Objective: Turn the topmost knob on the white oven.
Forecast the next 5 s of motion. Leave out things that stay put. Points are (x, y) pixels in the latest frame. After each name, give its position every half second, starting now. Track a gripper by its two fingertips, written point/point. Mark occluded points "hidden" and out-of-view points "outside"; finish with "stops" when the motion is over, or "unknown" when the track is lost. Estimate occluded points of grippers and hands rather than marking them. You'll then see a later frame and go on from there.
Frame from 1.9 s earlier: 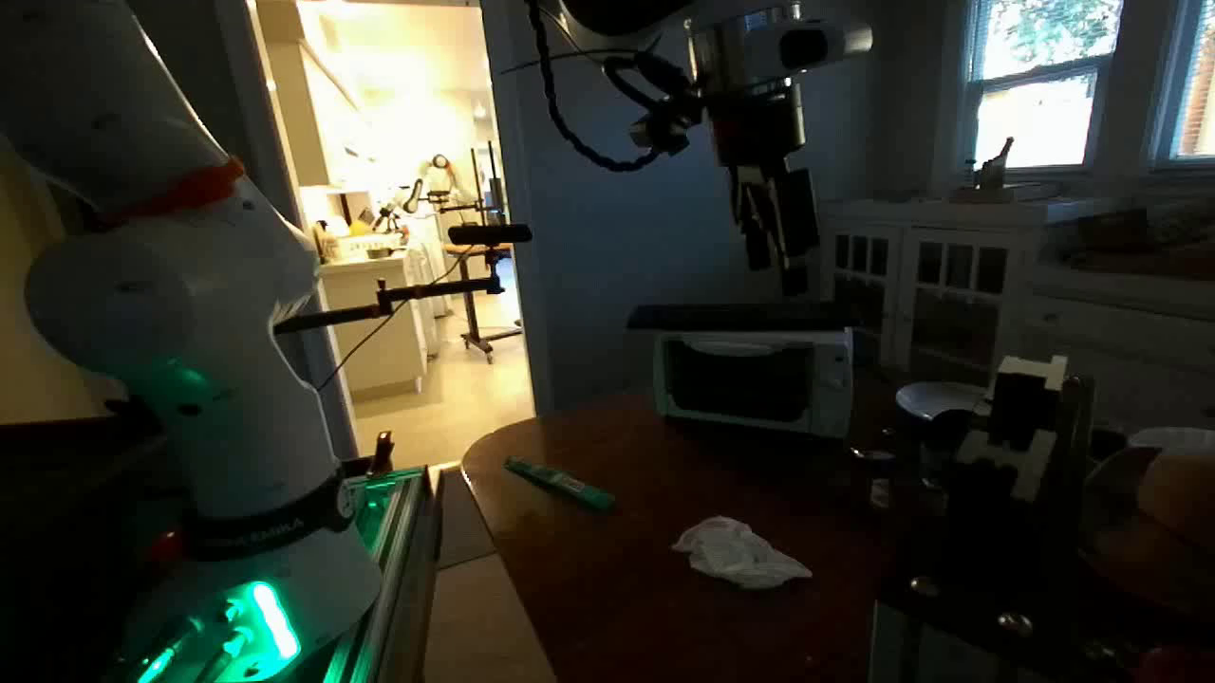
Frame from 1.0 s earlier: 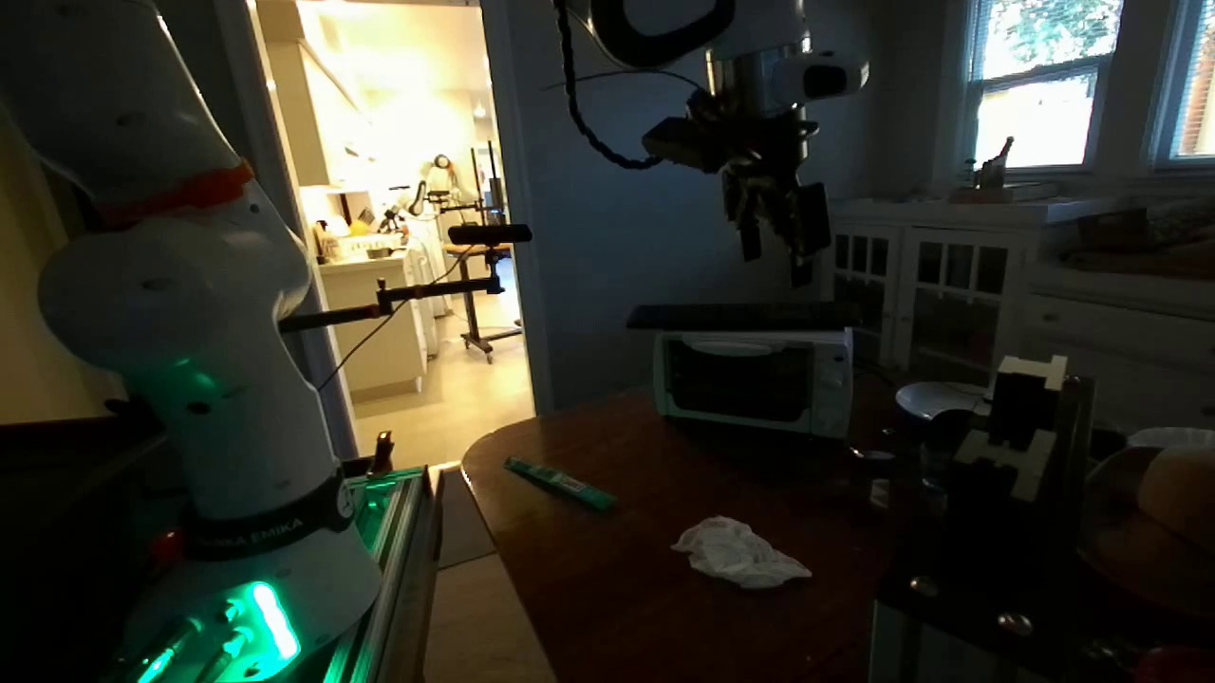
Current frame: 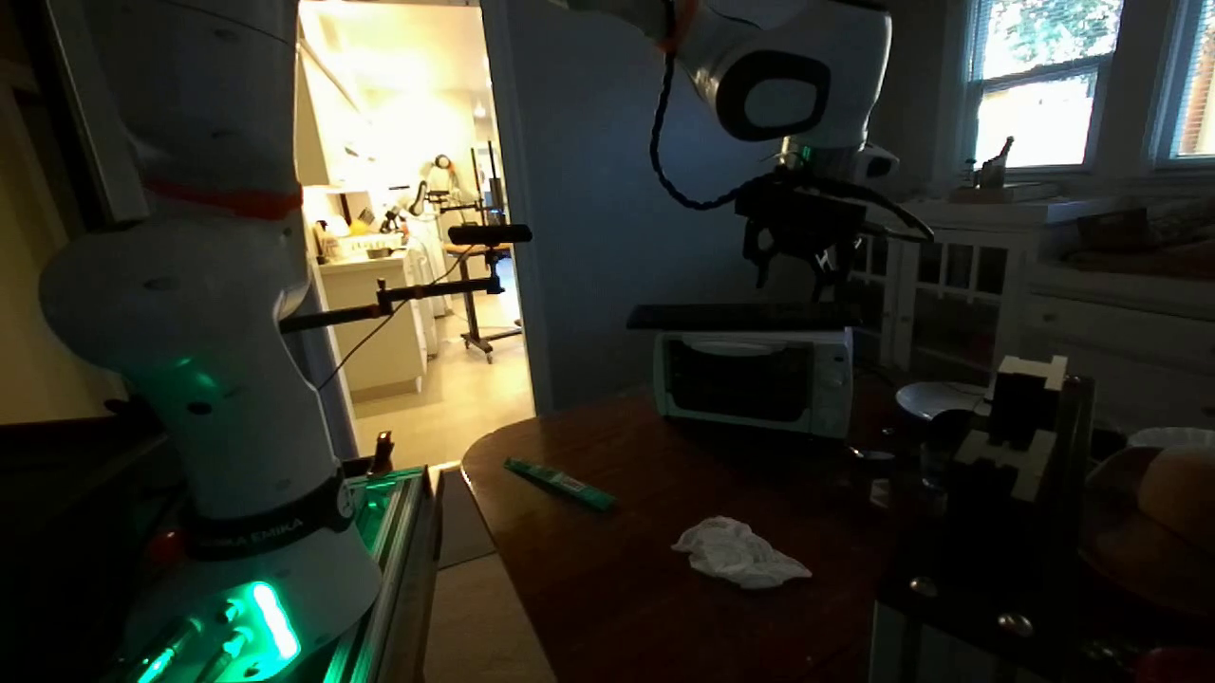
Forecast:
gripper: (813, 303)/(762, 288) (814, 324)/(797, 320) (811, 338)/(811, 338) (806, 341)/(805, 341) (796, 354)/(796, 354) (803, 363)/(803, 363) (811, 365)/(810, 365) (820, 373)/(820, 373) stops

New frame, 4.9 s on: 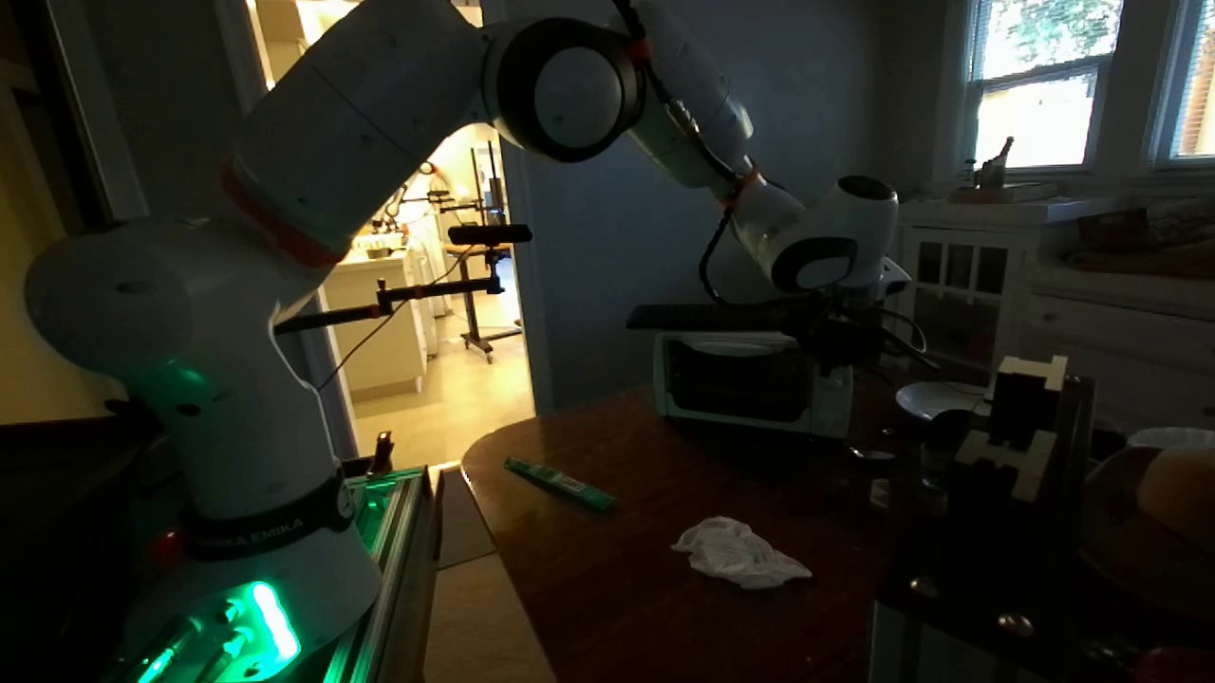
gripper: (825, 374)/(825, 374) (825, 374)/(824, 374) (821, 379)/(821, 379) (807, 401)/(806, 401) (812, 385)/(811, 385) (834, 366)/(833, 366) (835, 387)/(835, 386) (841, 393)/(840, 393) (844, 390)/(843, 389) (847, 387)/(847, 386) (849, 380)/(848, 379)

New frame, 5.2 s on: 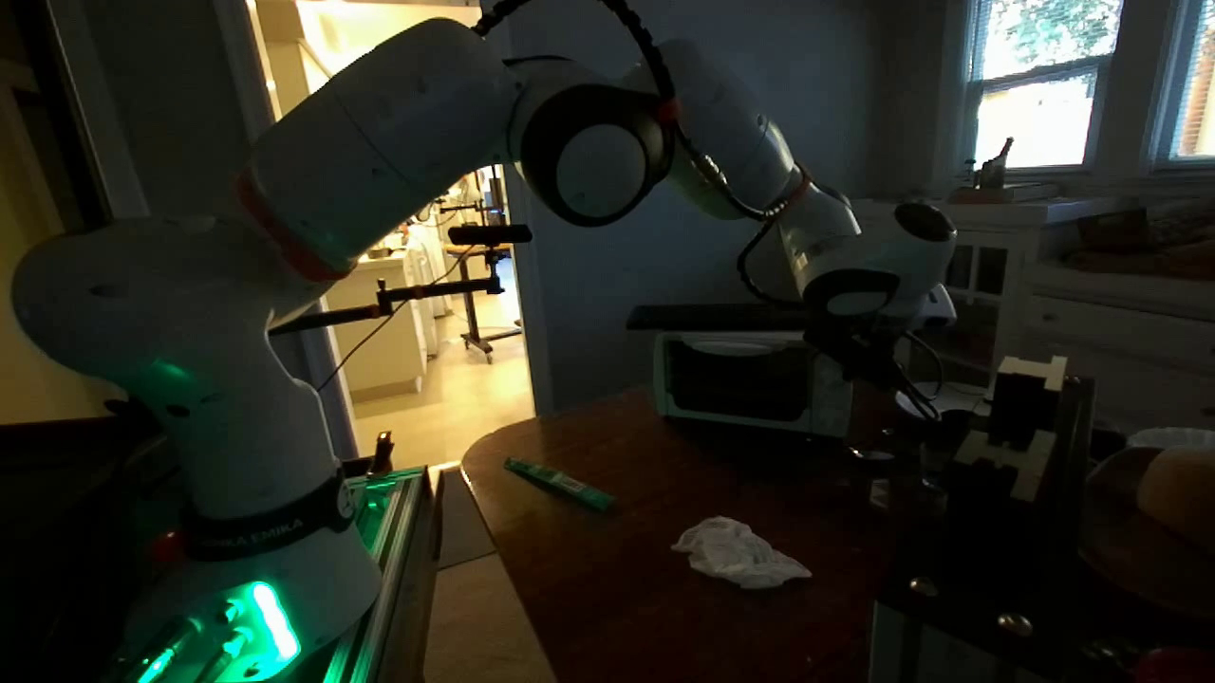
gripper: (849, 378)/(849, 378) (849, 377)/(849, 377) (849, 377)/(849, 377) (853, 381)/(853, 381) (846, 383)/(845, 383) (845, 383)/(845, 383) (843, 380)/(843, 380) (824, 372)/(824, 372) (827, 365)/(826, 364) (865, 357)/(849, 350) (847, 342)/(807, 322)

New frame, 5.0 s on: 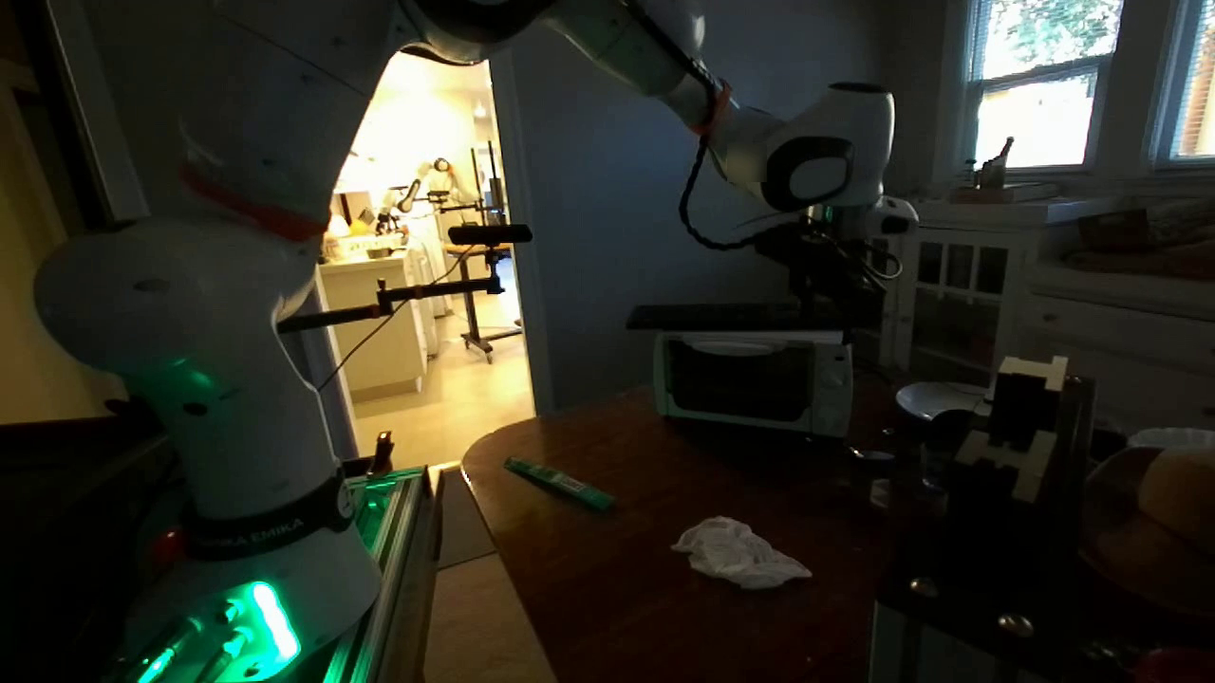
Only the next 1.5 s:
gripper: (847, 342)/(807, 322) (828, 321)/(786, 299) (809, 308)/(773, 288) (804, 308)/(769, 289)

